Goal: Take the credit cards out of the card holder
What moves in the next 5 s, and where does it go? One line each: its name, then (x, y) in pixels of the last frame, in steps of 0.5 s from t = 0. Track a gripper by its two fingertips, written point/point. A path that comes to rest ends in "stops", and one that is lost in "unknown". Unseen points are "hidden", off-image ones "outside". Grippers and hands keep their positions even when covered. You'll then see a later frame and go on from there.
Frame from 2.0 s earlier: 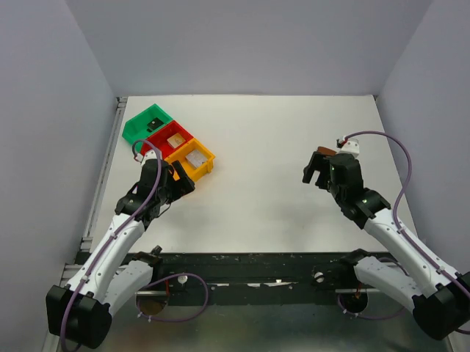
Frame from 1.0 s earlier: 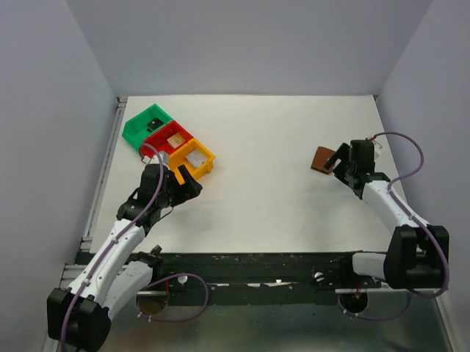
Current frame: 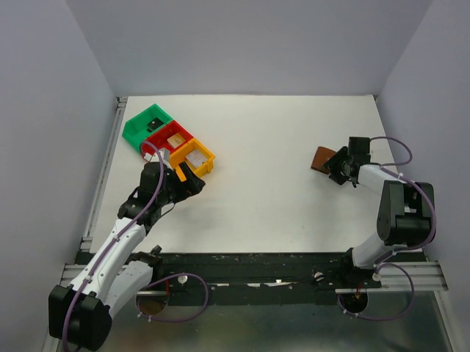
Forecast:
brown leather card holder: (323, 160) (323, 159) (323, 158) (320, 164) (313, 171) (296, 194) (290, 202) (290, 202) (290, 202) (291, 202) (290, 198)
robot's left gripper: (186, 189)/(204, 182) (186, 189)/(204, 181) (186, 190)/(203, 182) (188, 189)/(204, 181) (200, 187)/(214, 179) (211, 183)/(225, 177) (211, 185)/(226, 180) (208, 186)/(223, 180) (207, 189)/(222, 182) stops
robot's right gripper: (323, 167)/(331, 176) (327, 168)/(331, 173) (330, 171)/(330, 171) (334, 166)/(334, 166) (321, 163)/(321, 163) (306, 170)/(306, 170) (281, 182)/(301, 182) (275, 199)/(296, 194) (277, 205)/(297, 199) (280, 205)/(295, 200) (289, 201)/(289, 201)

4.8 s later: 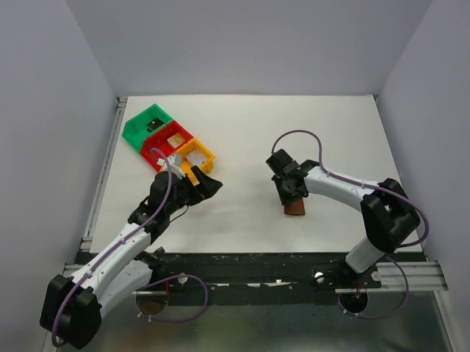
brown leather card holder: (294, 201) (284, 193) (270, 183) (253, 176) (248, 177) (246, 176) (246, 177) (247, 177) (252, 169) (255, 165) (248, 175)
robot's left gripper: (206, 190)/(221, 183) (206, 190)/(221, 183) (206, 182)/(221, 177) (203, 157)/(208, 159) (222, 154)/(220, 161) (234, 160)/(230, 168) (238, 159)/(235, 167) (238, 164)/(238, 166) (239, 166)/(238, 167) (247, 149)/(248, 149) (245, 162)/(247, 162)
robot's right gripper: (286, 202)/(290, 201) (288, 199)/(288, 199) (271, 185)/(271, 185) (260, 174)/(260, 174) (262, 178)/(262, 178) (260, 176)/(260, 176) (260, 177)/(260, 177) (261, 178)/(260, 178) (267, 169)/(266, 158) (268, 166)/(285, 157) (262, 169)/(279, 160)

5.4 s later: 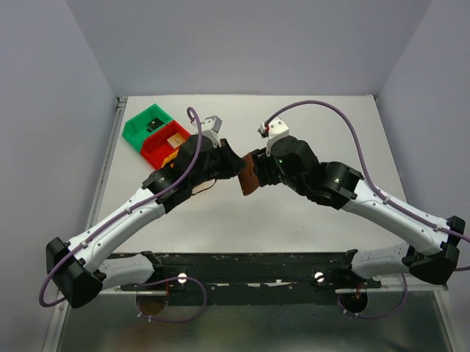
robot's left gripper: (244, 163)/(246, 162) (244, 164)/(245, 164) (243, 164)/(245, 164) (242, 164)/(244, 164) (242, 165)/(243, 165) (240, 165)/(242, 165) (238, 164)/(239, 163) (227, 155)/(228, 155) (239, 166)/(239, 167) (243, 169)/(242, 170) (242, 168)/(242, 169)
robot's right gripper: (254, 168)/(270, 160) (248, 171)/(262, 164) (249, 172)/(260, 166) (251, 170)/(254, 169) (253, 170)/(253, 170) (254, 169)/(254, 169) (264, 169)/(264, 169) (271, 163)/(288, 156) (269, 159)/(282, 152) (267, 166)/(276, 157) (264, 168)/(274, 158)

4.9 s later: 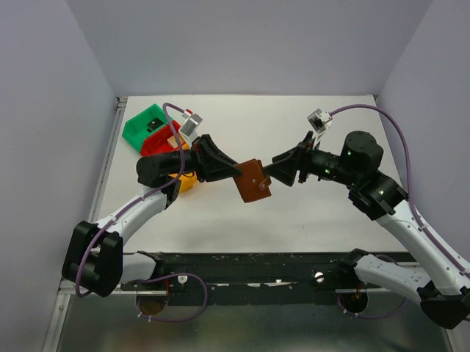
brown leather card holder: (252, 180) (256, 155) (255, 164) (256, 165) (258, 170) (258, 175) (256, 178) (256, 179) (255, 182) (253, 186) (255, 186)
robot's left gripper: (242, 168)/(242, 170) (246, 145)/(247, 146) (249, 154)/(250, 155) (248, 154)/(249, 155) (252, 162)/(253, 164) (248, 164)/(248, 166) (246, 166)/(246, 167) (246, 167)/(246, 168) (246, 168)/(245, 170) (247, 171)/(247, 172) (246, 154)/(247, 170)
robot's right gripper: (264, 168)/(273, 159) (267, 161)/(286, 148) (261, 158)/(281, 147) (270, 159)/(278, 155) (273, 163)/(282, 158) (270, 170)/(281, 161) (271, 172)/(281, 161) (272, 169)/(281, 158) (266, 171)/(274, 160) (254, 181)/(257, 173) (260, 179)/(260, 179)

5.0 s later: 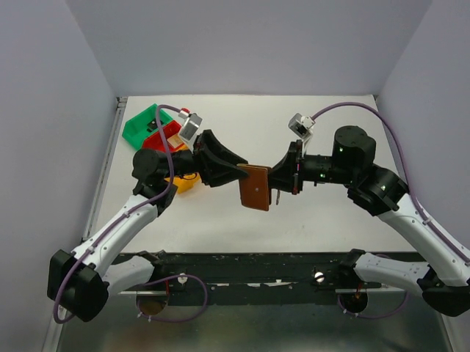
brown leather card holder: (254, 187) (276, 174) (276, 175) (271, 177) (269, 178) (267, 177) (264, 177) (259, 178) (258, 178) (258, 179) (257, 185)
robot's left gripper: (248, 160)/(247, 171) (236, 158)/(245, 171) (259, 164)/(268, 176) (262, 166)/(271, 176) (257, 170)/(259, 175) (257, 174)/(257, 174) (252, 174)/(257, 182) (244, 174)/(247, 179) (238, 172)/(242, 179) (240, 177)/(241, 178) (241, 179)/(241, 179)
robot's right gripper: (258, 180)/(258, 180) (279, 166)/(279, 166) (282, 171)/(282, 171) (281, 172)/(281, 172) (277, 174)/(277, 174) (277, 175)/(277, 175) (272, 173)/(272, 173) (270, 174)/(270, 174) (270, 174)/(270, 174) (270, 175)/(270, 175) (265, 176)/(272, 172)

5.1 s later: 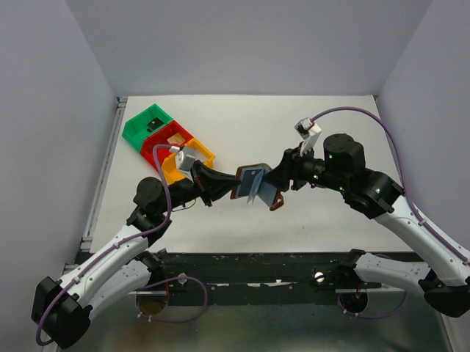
brown leather card holder: (257, 186) (257, 186) (257, 185) (256, 187) (257, 195) (250, 200) (247, 203) (246, 199) (249, 202) (253, 205) (253, 205)
robot's left gripper: (241, 179)/(241, 179) (241, 180)/(241, 180) (239, 180)/(239, 180) (239, 179)/(239, 179) (220, 170)/(232, 183) (224, 179)/(234, 183) (234, 190)/(240, 190) (235, 194)/(241, 193) (236, 193)/(242, 193) (244, 194)/(247, 193) (249, 199)/(249, 199)
robot's right gripper: (263, 177)/(273, 171) (259, 177)/(272, 169) (251, 174)/(266, 167) (263, 179)/(263, 179) (263, 189)/(263, 189) (256, 196)/(256, 196) (251, 200)/(251, 200) (251, 195)/(252, 195) (251, 195)/(257, 195) (255, 194)/(256, 194) (256, 194)/(257, 194)

